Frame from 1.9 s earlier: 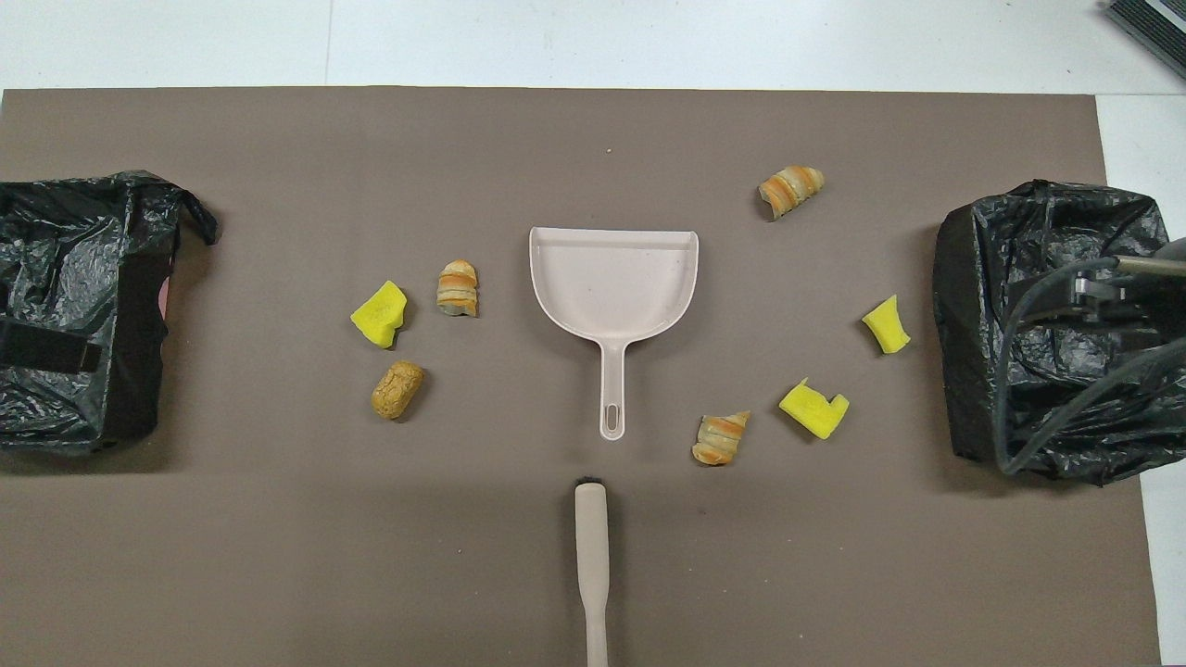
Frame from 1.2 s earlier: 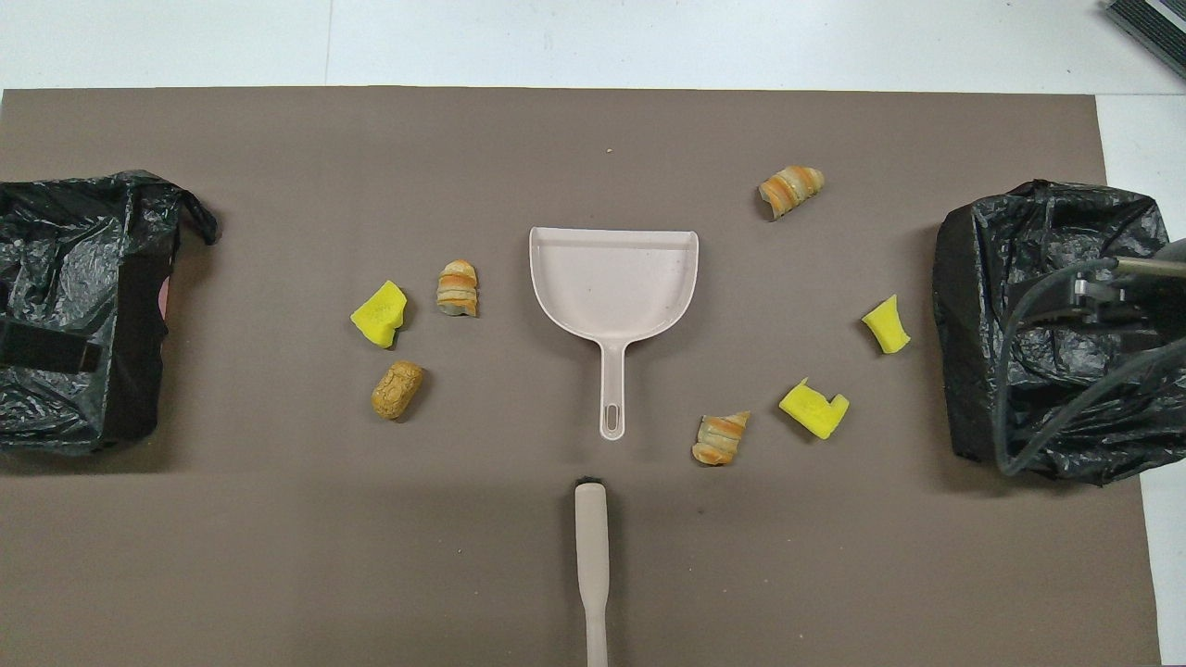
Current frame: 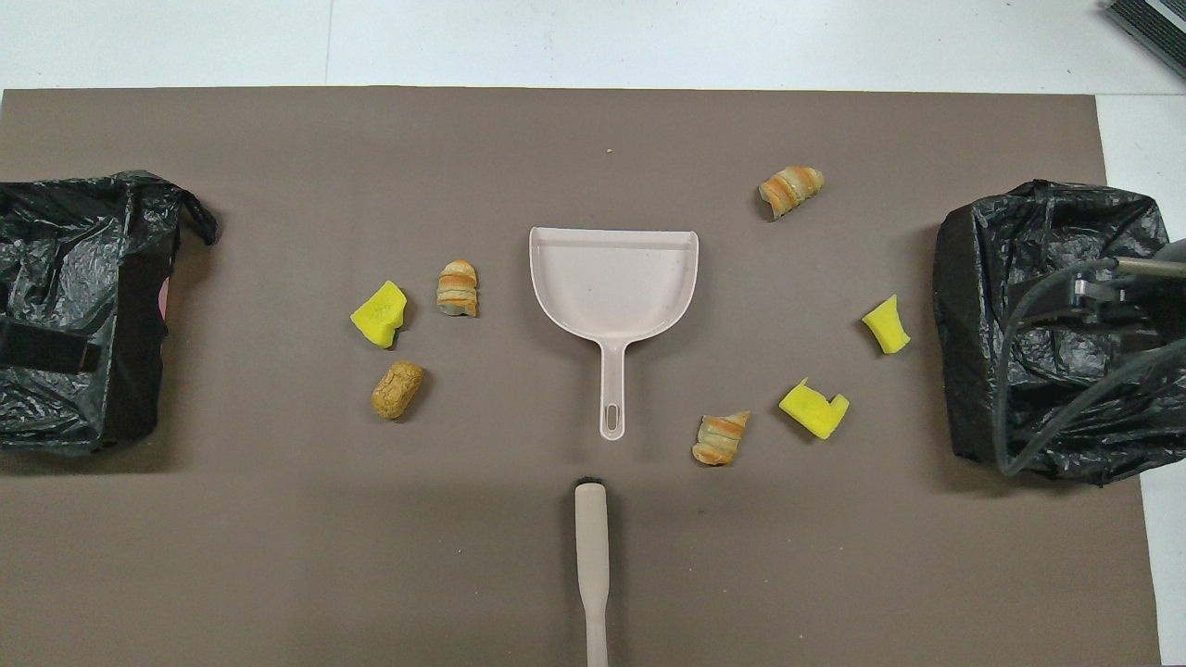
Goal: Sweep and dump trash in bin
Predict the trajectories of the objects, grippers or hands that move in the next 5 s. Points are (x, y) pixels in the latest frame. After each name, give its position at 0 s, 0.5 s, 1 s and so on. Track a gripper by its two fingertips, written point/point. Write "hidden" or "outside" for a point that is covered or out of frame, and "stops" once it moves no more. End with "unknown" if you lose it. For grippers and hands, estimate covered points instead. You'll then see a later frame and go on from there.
robot's left gripper: (86, 356)/outside (86, 356)/outside (86, 356)/outside (86, 356)/outside (86, 356)/outside (86, 356)/outside (86, 356)/outside (86, 356)/outside (93, 356)/outside (164, 389)/(60, 365) (383, 515)/(282, 508)
robot's right gripper: (1123, 339)/(1012, 322) (1123, 339)/(1012, 322) (1123, 339)/(1012, 322) (1123, 339)/(1012, 322) (1123, 339)/(1012, 322) (1123, 339)/(1012, 322) (1123, 339)/(1013, 322) (1124, 339)/(1013, 322) (1108, 339)/(998, 324) (983, 307)/(882, 297) (842, 296)/(755, 288)

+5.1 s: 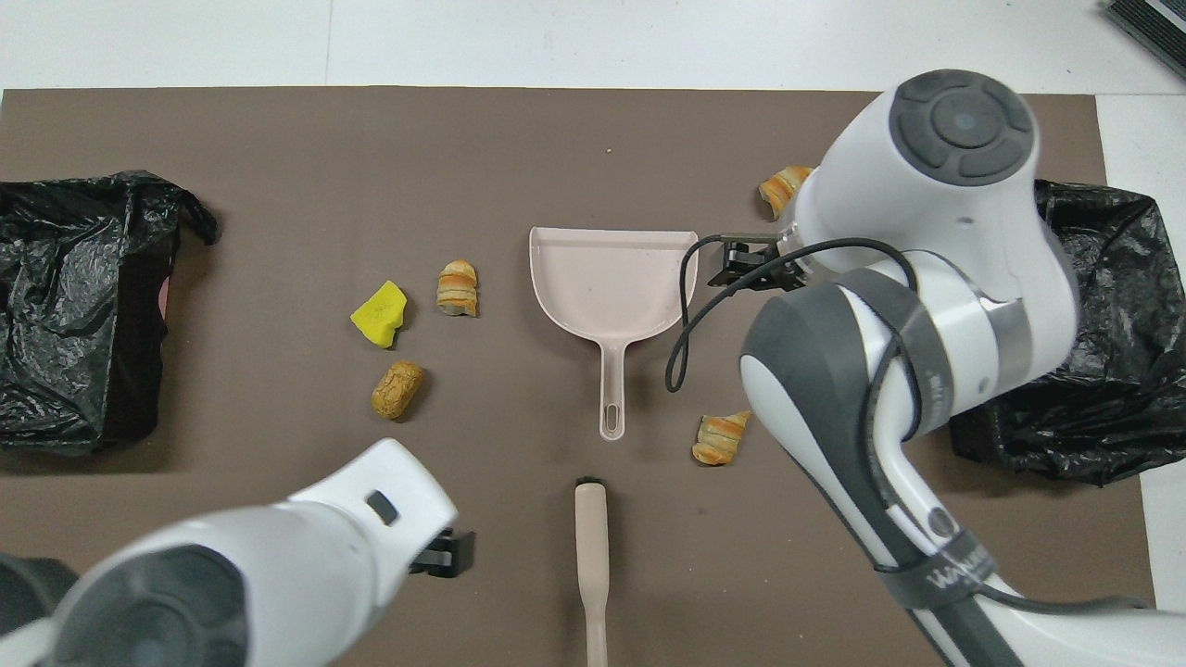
pale pink dustpan: (613, 315) (613, 315) (613, 315) (613, 315) (615, 315) (617, 310) (610, 293) (604, 288) (609, 298) (621, 305) (626, 304)
beige hand brush: (593, 589) (593, 589) (593, 589) (593, 589) (593, 589) (582, 583) (480, 539) (339, 440) (311, 409) (382, 417) (459, 394)
yellow sponge piece: (380, 313) (380, 313) (380, 313) (380, 313) (380, 313) (380, 313) (380, 313) (380, 313) (383, 313) (404, 306) (455, 273)
striped croissant piece: (458, 289) (458, 289) (458, 289) (458, 289) (458, 289) (458, 289) (458, 289) (458, 289) (458, 289) (463, 286) (500, 265)
golden brown nugget: (397, 389) (397, 389) (397, 389) (397, 389) (397, 389) (397, 389) (397, 389) (397, 389) (399, 389) (419, 383) (490, 356)
robot's left gripper: (437, 534)/(339, 529) (594, 598)/(511, 596) (632, 631)/(559, 627) (632, 659)/(561, 652) (621, 642)/(575, 639) (595, 629)/(575, 629) (493, 580)/(472, 580) (359, 475)/(337, 481) (330, 436)/(310, 443) (403, 447)/(384, 453) (488, 419)/(470, 426)
robot's right gripper: (817, 294)/(733, 286) (743, 305)/(666, 301) (665, 334)/(593, 331) (643, 355)/(576, 353) (628, 359)/(598, 358) (629, 354)/(606, 354) (641, 335)/(619, 342) (653, 318)/(636, 334) (678, 298)/(670, 320) (685, 292)/(683, 315) (686, 290)/(685, 313)

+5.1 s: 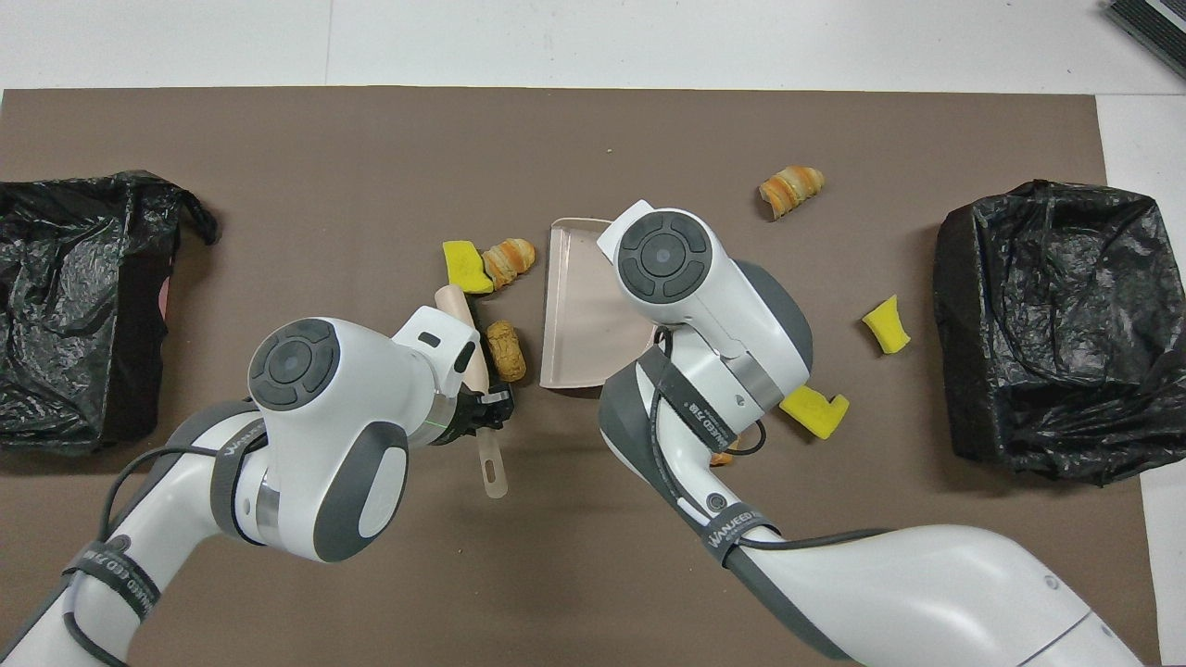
beige hand brush: (474, 389) (527, 382) (524, 345) (444, 303) (479, 331) (516, 353) (512, 344) (448, 308) (474, 321) (524, 351) (522, 378)
yellow sponge piece: (465, 267) (497, 266) (515, 289) (515, 289) (534, 290) (574, 295) (599, 303) (602, 304) (606, 305) (615, 309) (642, 322)
striped croissant piece: (508, 261) (526, 245) (528, 245) (528, 245) (532, 246) (537, 250) (537, 255) (534, 253) (555, 258) (582, 270) (588, 283)
golden brown nugget: (504, 350) (539, 343) hidden (536, 343) (544, 348) (559, 358) (561, 359) (560, 359) (561, 358) (561, 355) (551, 352)
robot's left gripper: (498, 417)/(480, 423) (554, 418)/(535, 423) (555, 382)/(535, 386) (449, 341)/(430, 338) (479, 370)/(461, 367) (546, 401)/(527, 399) (541, 391)/(522, 392) (437, 343)/(417, 341) (472, 345)/(453, 342) (538, 394)/(519, 389) (536, 405)/(516, 411)

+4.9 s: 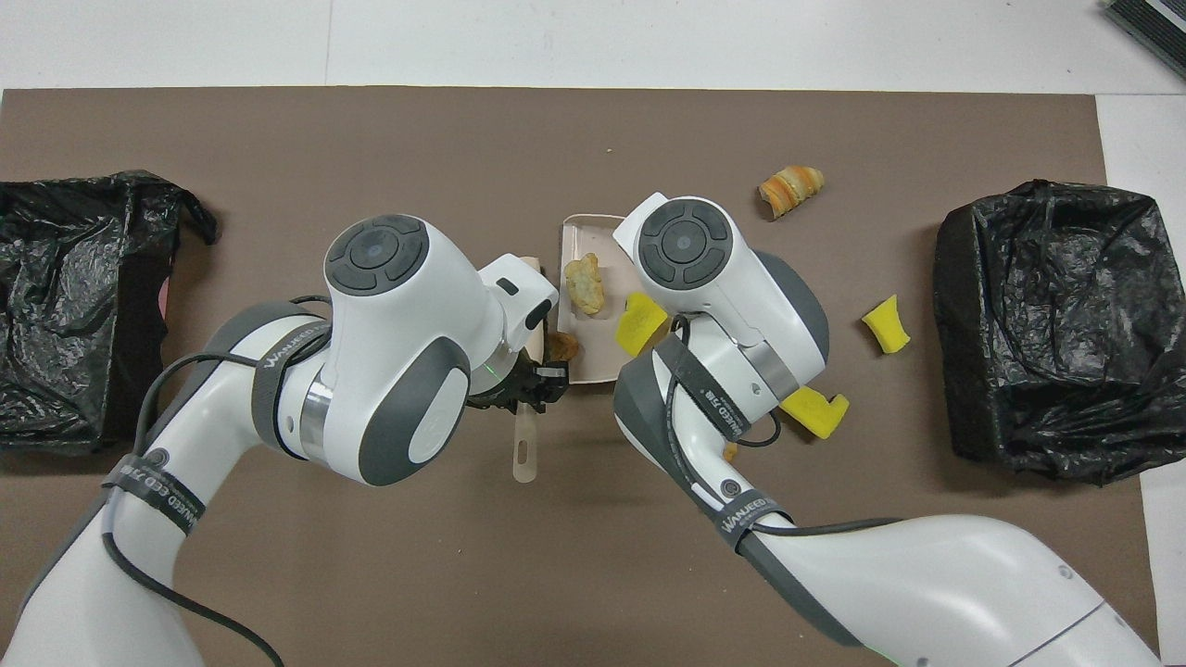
pale pink dustpan: (641, 300) (643, 300) (647, 300) (649, 300) (659, 293) (694, 274) (782, 274) (926, 295) (1085, 330) (1151, 334) (1150, 315)
beige hand brush: (528, 367) (503, 411) (540, 404) (536, 387) (500, 473) (547, 546) (551, 534) (540, 514) stops
yellow sponge piece: (641, 322) (643, 322) (650, 319) (652, 319) (663, 313) (698, 297) (787, 301) (930, 324) (1094, 358) (1174, 358) (1169, 339)
striped croissant piece: (586, 283) (594, 282) (601, 282) (602, 282) (617, 274) (651, 256) (741, 253) (882, 273) (1046, 306) (1118, 317) (1104, 305)
golden brown nugget: (552, 352) (547, 352) (578, 345) (586, 341) (594, 333) (627, 313) (709, 315) (853, 341) (1020, 379) (1099, 384) (1049, 368)
robot's left gripper: (541, 401)/(520, 403) (525, 437)/(507, 447) (567, 441)/(548, 446) (554, 422)/(534, 426) (517, 513)/(494, 516) (564, 588)/(543, 590) (571, 570)/(551, 572) (554, 542)/(534, 545) (561, 519)/(503, 530) (465, 406)/(390, 420) (332, 366)/(249, 368)
robot's right gripper: (699, 285)/(698, 308) (701, 284)/(700, 307) (706, 275)/(708, 298) (708, 275)/(709, 297) (716, 273)/(717, 295) (758, 254)/(758, 277) (855, 254)/(853, 279) (1002, 278)/(1000, 305) outside outside outside

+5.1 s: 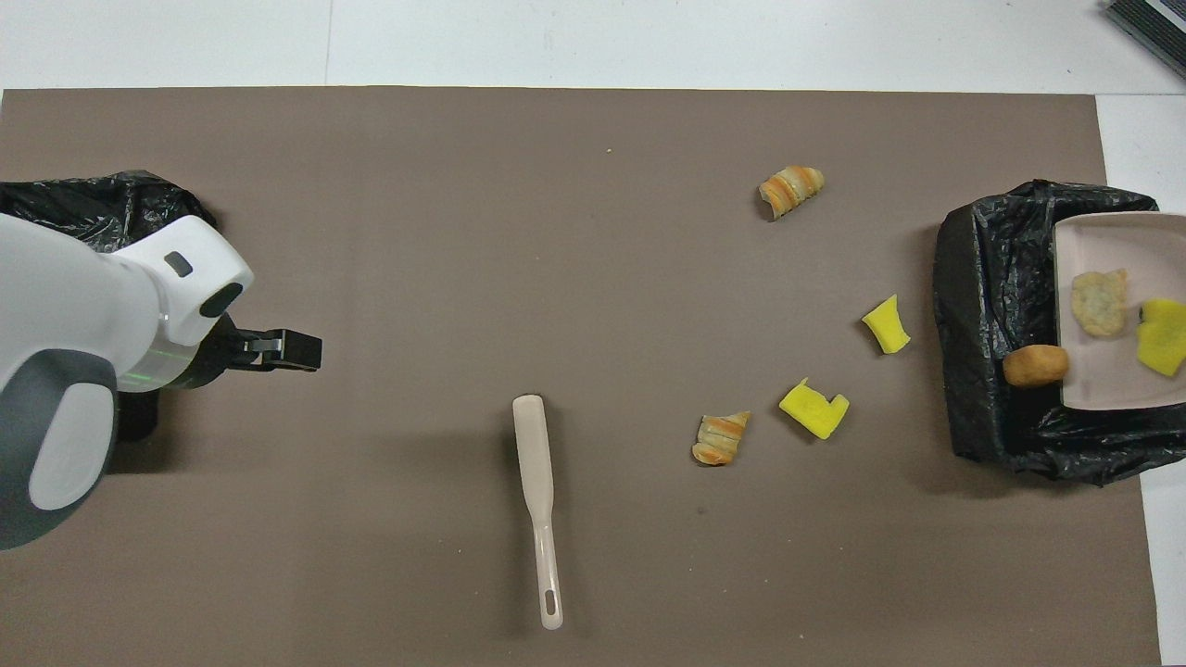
pale pink dustpan: (1149, 311) (1159, 293) (1163, 295) (1149, 293) (1138, 301) (1117, 311) (1143, 300) (1101, 307) (1153, 296) (1134, 307) (1184, 286)
yellow sponge piece: (1166, 335) (1138, 325) (1140, 337) hidden hidden hidden hidden hidden hidden (1084, 352) (1100, 338)
striped croissant piece: (1099, 302) (1074, 292) (1030, 298) stops
golden brown nugget: (1036, 365) (1012, 363) (1012, 363) (1012, 363) (1012, 363) hidden hidden hidden (1012, 363) stops
robot's left gripper: (312, 359)/(227, 361) (209, 347)/(113, 349) (174, 352)/(72, 353) (173, 351)/(71, 352) (160, 348)/(55, 348) stops

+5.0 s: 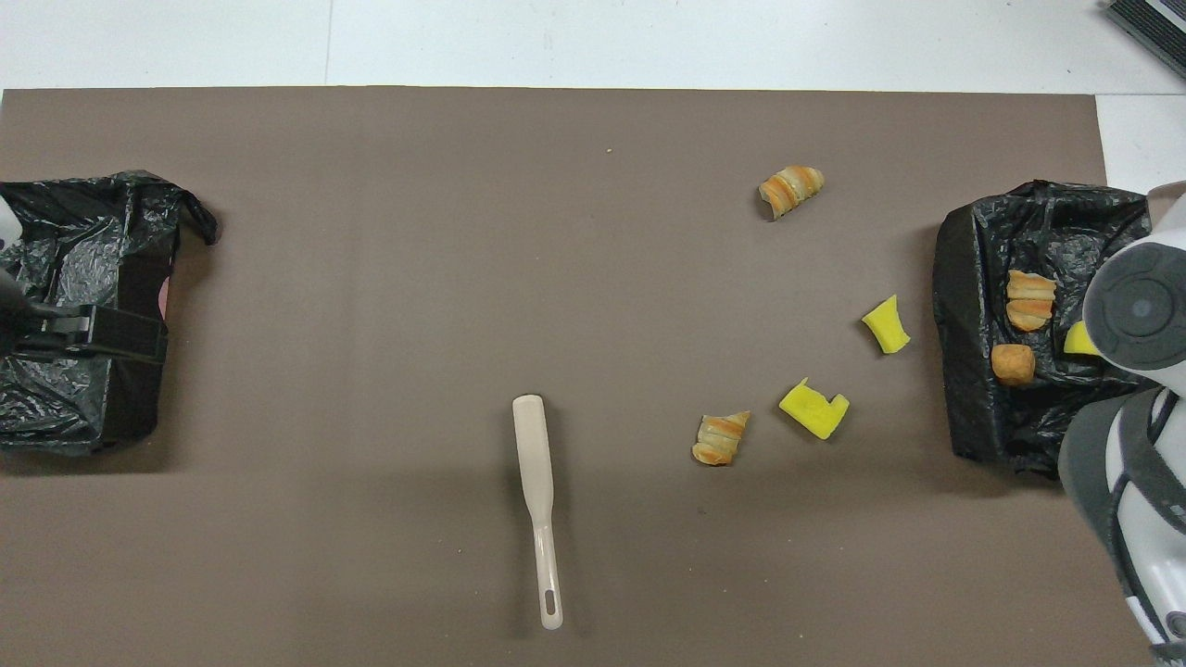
pale pink dustpan: (1184, 285) (1130, 275) (989, 243) (802, 190) (666, 183) (567, 227) (533, 262) (533, 283) stops
robot's right gripper: outside outside (1094, 248)/(1077, 277) (874, 219)/(853, 240) (713, 221)/(689, 231) (572, 283)/(548, 286) (541, 313)/(518, 313) (537, 324)/(514, 322) (559, 304)/(508, 301) (585, 356)/(501, 355) (581, 502)/(502, 510)

